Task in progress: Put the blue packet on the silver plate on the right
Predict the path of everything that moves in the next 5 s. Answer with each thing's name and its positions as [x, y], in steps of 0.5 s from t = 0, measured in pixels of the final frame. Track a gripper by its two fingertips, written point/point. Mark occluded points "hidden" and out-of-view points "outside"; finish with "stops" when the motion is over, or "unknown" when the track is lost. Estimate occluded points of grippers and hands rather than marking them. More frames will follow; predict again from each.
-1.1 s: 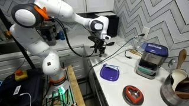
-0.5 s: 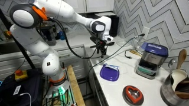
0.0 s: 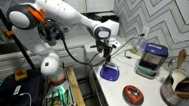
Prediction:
blue and white packet: [112, 67] [112, 67] [112, 67] [112, 67] [113, 65] [114, 65] [123, 65] [127, 70] [140, 88] [150, 97] [142, 92]
gripper: [106, 64]/[104, 58] [107, 64]/[106, 58] [110, 67]/[109, 60] [109, 67]/[109, 61] [110, 66]/[110, 64] [111, 64]/[111, 64] [119, 65]/[119, 65] [123, 67]/[123, 67] [132, 84]/[132, 84] [143, 92]/[143, 92] [137, 88]/[137, 88]

